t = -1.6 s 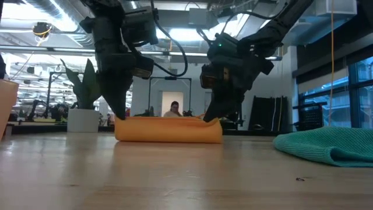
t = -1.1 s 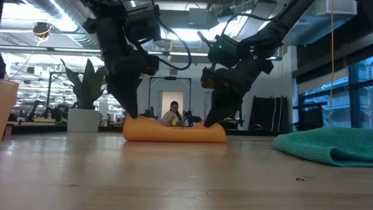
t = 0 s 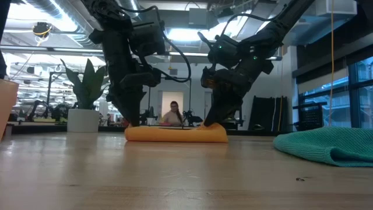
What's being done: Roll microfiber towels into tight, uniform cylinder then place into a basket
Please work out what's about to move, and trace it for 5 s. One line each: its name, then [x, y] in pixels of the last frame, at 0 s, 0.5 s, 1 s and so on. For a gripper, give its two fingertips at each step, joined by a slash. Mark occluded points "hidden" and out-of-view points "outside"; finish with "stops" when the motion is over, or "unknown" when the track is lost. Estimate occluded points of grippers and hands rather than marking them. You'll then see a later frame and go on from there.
robot's left gripper: [136, 127]/[137, 127] [136, 123]/[140, 122] [141, 105]/[142, 103] [151, 110]/[151, 110] [150, 114]/[149, 114] [148, 115]/[147, 115] [142, 126]/[140, 127] [142, 124]/[140, 126] [144, 124]/[142, 126] [141, 140]/[138, 143] [134, 146]/[134, 146]
robot's right gripper: [205, 125]/[206, 128] [200, 118]/[201, 121] [216, 118]/[208, 119] [215, 132]/[205, 130] [215, 136]/[206, 133] [215, 144]/[208, 142] [212, 144]/[211, 143] stops

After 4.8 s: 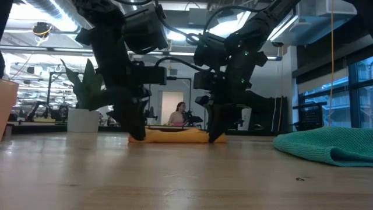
orange microfiber towel: [177, 136] [178, 133] [179, 130] [180, 127] [182, 125] [185, 126] [188, 130] [190, 130] [190, 126] [189, 124] [190, 127]
robot's left gripper: [137, 143]/[136, 145] [135, 138]/[135, 138] [133, 129]/[133, 129] [140, 118]/[140, 118] [138, 115]/[138, 115] [140, 121]/[140, 121] [146, 128]/[146, 128] [144, 125]/[144, 125] [145, 118]/[145, 118] [142, 111]/[142, 111] [147, 122]/[147, 122]
robot's right gripper: [211, 144]/[211, 144] [216, 140]/[215, 140] [213, 120]/[212, 120] [213, 120]/[213, 120] [213, 105]/[213, 106] [213, 115]/[213, 116] [217, 125]/[217, 125] [220, 117]/[220, 118] [221, 121]/[221, 122] [223, 110]/[223, 111] [221, 124]/[221, 124]

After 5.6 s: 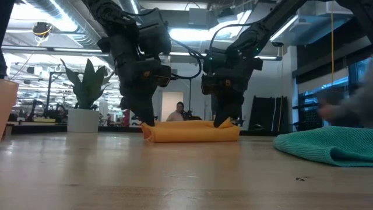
orange microfiber towel: [191, 131] [191, 132] [194, 122] [215, 127] [214, 128] [210, 129] [208, 130] stops
robot's left gripper: [149, 126]/[149, 126] [152, 126]/[152, 126] [145, 109]/[145, 109] [136, 109]/[136, 109] [160, 108]/[160, 107] [171, 108]/[171, 104] [171, 110]/[172, 105] [174, 111]/[176, 107] [172, 127]/[175, 123] [168, 134]/[170, 131] [159, 131]/[159, 131]
robot's right gripper: [217, 127]/[217, 128] [215, 128]/[215, 128] [230, 108]/[229, 109] [246, 109]/[246, 110] [239, 109]/[239, 110] [230, 113]/[230, 114] [226, 114]/[226, 115] stops

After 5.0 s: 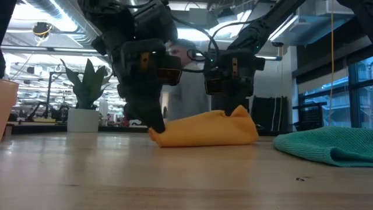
robot's left gripper: [159, 131]/[159, 131] [159, 109]/[159, 109] [159, 114]/[159, 114] [160, 122]/[160, 122] [160, 123]/[161, 123] [159, 124]/[162, 122] [157, 121]/[161, 118] [160, 103]/[163, 100] [161, 93]/[163, 90] stops
robot's right gripper: [227, 115]/[227, 116] [234, 119]/[234, 120] [235, 126]/[235, 127] [235, 128]/[235, 129] [233, 127]/[235, 132] [231, 126]/[235, 133] [222, 114]/[227, 121] [217, 83]/[216, 92] [232, 101]/[222, 106] [238, 132]/[228, 133] [242, 139]/[233, 139]

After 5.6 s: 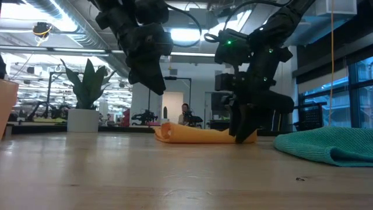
orange microfiber towel: [205, 135] [208, 129] [211, 124] [213, 121] [207, 120] [200, 122] [196, 125] [193, 127] [191, 128] [189, 127] [187, 127]
robot's left gripper: [161, 93]/[163, 90] [161, 93]/[163, 90] [161, 93]/[163, 90] [161, 91]/[163, 88] [157, 96]/[158, 94] [158, 97]/[159, 95] [157, 98]/[158, 96] [160, 98]/[161, 98] [159, 116]/[160, 117] [159, 116]/[160, 117] [153, 119]/[153, 120]
robot's right gripper: [237, 144]/[231, 141] [234, 139]/[234, 139] [238, 112]/[238, 112] [240, 108]/[240, 108] [231, 101]/[231, 101] [222, 112]/[221, 113] [211, 115]/[211, 116] [210, 118]/[210, 119] [209, 117]/[209, 118] [207, 114]/[208, 120] [197, 90]/[196, 99]

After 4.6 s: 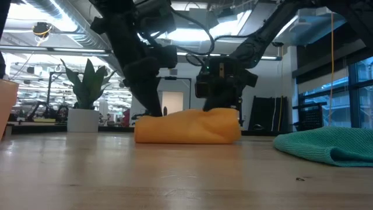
robot's left gripper: [159, 117]/[160, 117] [153, 119]/[154, 120] [152, 120]/[153, 120] [152, 120]/[153, 120] [155, 112]/[156, 112] [151, 87]/[152, 86] [133, 76]/[133, 75] [129, 77]/[130, 75] [130, 78]/[131, 76] [133, 78]/[131, 77] [132, 94]/[129, 94]
robot's right gripper: [204, 109]/[204, 117] [202, 86]/[201, 95] [209, 95]/[205, 103] [203, 114]/[199, 119] [203, 122]/[200, 126] [202, 110]/[199, 115] [225, 89]/[220, 96] [232, 86]/[225, 93] [232, 85]/[226, 93] [233, 86]/[227, 93] [236, 75]/[232, 82]

